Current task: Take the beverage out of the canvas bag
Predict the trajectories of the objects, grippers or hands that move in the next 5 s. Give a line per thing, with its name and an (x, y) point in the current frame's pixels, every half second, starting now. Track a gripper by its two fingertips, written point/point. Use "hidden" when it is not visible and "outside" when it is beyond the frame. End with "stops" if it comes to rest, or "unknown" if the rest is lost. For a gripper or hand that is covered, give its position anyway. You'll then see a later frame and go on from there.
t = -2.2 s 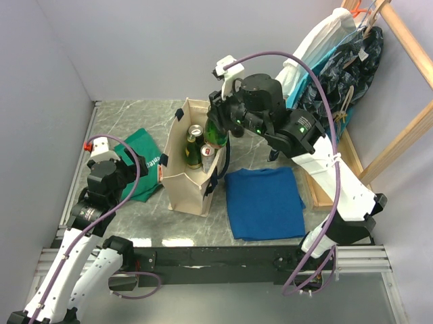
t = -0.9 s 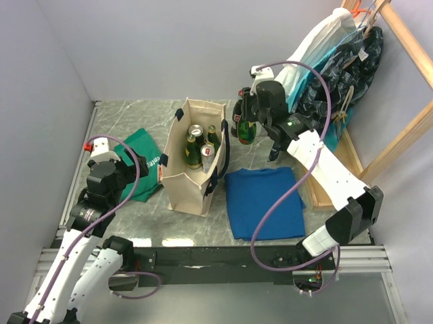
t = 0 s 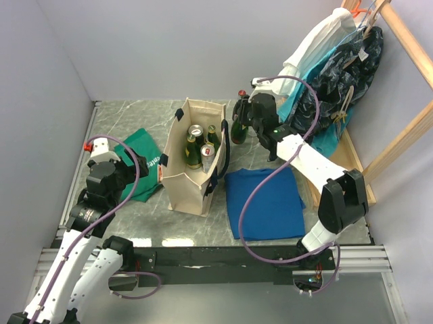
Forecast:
robot's right gripper: (240, 110)/(246, 110) (236, 113)/(243, 112) (235, 116)/(242, 116) (233, 119)/(239, 118) (231, 119)/(238, 118) (231, 119)/(238, 119) (229, 116)/(239, 115) (230, 108)/(242, 108) (235, 97)/(249, 96) (216, 106)/(231, 100) (198, 127)/(212, 119)

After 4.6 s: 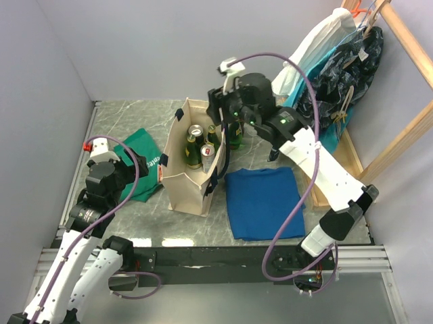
robot's left gripper: (120, 164)/(143, 157) (121, 164)/(144, 157) (122, 164)/(145, 158) (122, 165)/(145, 158) (123, 165)/(147, 158) (123, 165)/(147, 158) (121, 161)/(144, 154) (143, 148)/(165, 150) (153, 161)/(172, 165) (156, 171)/(172, 171) (159, 174)/(174, 174)
robot's right gripper: (207, 112)/(222, 104) (198, 135)/(211, 126) (201, 157)/(213, 149) (200, 163)/(213, 155) (204, 169)/(218, 161) (197, 162)/(212, 154) (200, 153)/(216, 147) (202, 156)/(218, 149) (202, 156)/(218, 150) (201, 164)/(217, 158) (202, 164)/(217, 158)

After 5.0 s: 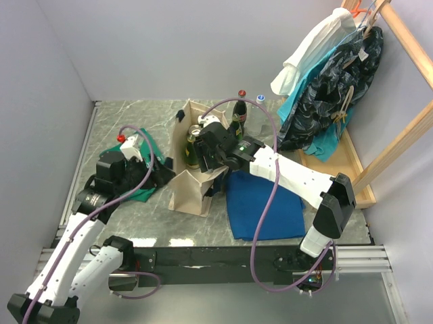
robot's left gripper: (159, 174)/(174, 174) (155, 167)/(173, 168) (154, 169)/(172, 171) (160, 147)/(177, 152) (177, 159)/(190, 165) (184, 166)/(195, 175) (185, 165)/(196, 174) (189, 163)/(200, 172) (190, 170)/(202, 180) (189, 174)/(200, 185) (190, 181)/(199, 192)
robot's right gripper: (202, 164)/(217, 158) (200, 161)/(216, 155) (200, 158)/(216, 152) (197, 153)/(213, 146) (194, 146)/(210, 139) (194, 147)/(210, 141) (193, 148)/(210, 141) (193, 148)/(209, 141) (193, 148)/(209, 141) (193, 148)/(210, 142) (193, 153)/(209, 146)

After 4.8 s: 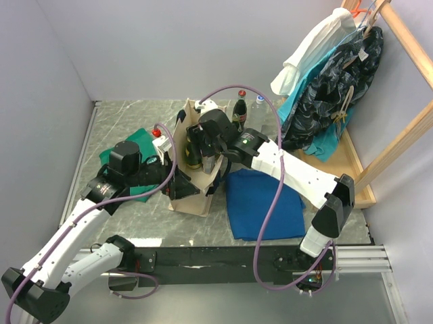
robot's left gripper: (190, 179)/(199, 190) (191, 187)/(200, 196) (192, 189)/(200, 199) (188, 181)/(198, 193) (187, 180)/(197, 192) (175, 162)/(190, 174) (180, 169)/(195, 178) (180, 174)/(193, 185) (177, 169)/(191, 179) (180, 171)/(194, 180) (181, 176)/(193, 186)
robot's right gripper: (193, 150)/(209, 143) (195, 159)/(210, 152) (199, 158)/(215, 151) (195, 148)/(212, 142) (195, 148)/(211, 142) (195, 149)/(211, 142) (194, 148)/(211, 142) (194, 148)/(211, 142) (194, 148)/(211, 142) (194, 149)/(210, 143) (189, 152)/(205, 145)

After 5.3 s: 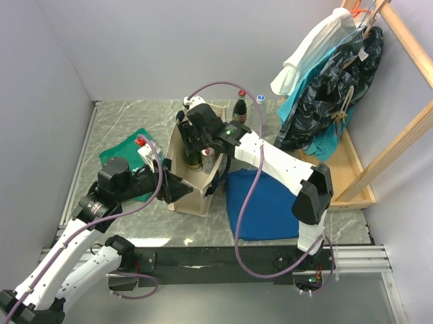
robot's left gripper: (182, 180)/(193, 188) (183, 187)/(192, 194) stops
robot's right gripper: (186, 145)/(202, 139) (184, 142)/(199, 135) (183, 144)/(198, 138) (181, 139)/(196, 133) (182, 142)/(196, 136) (182, 143)/(195, 137) (184, 143)/(195, 138) (187, 142)/(194, 139) (187, 142)/(193, 139) (187, 141)/(193, 139) (186, 138)/(192, 136)

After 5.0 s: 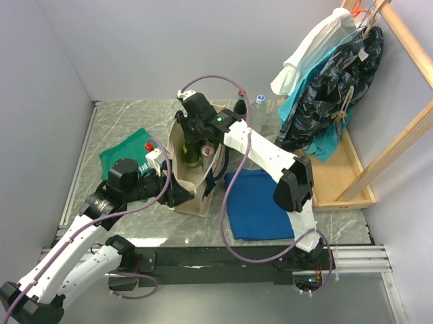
green bottle with yellow label: (191, 150) (191, 147) (192, 145) (191, 143) (195, 138) (208, 128) (222, 121) (252, 113) (258, 122) (254, 125) (252, 127)
robot's right gripper: (186, 138)/(192, 136) (186, 133)/(193, 130) (188, 130)/(195, 127) (187, 128)/(194, 124) (188, 117)/(195, 113) (202, 105)/(211, 101) (214, 98)/(222, 94) (254, 88)/(263, 87) (257, 102)/(265, 101) (254, 104)/(261, 104) (253, 109)/(260, 109)

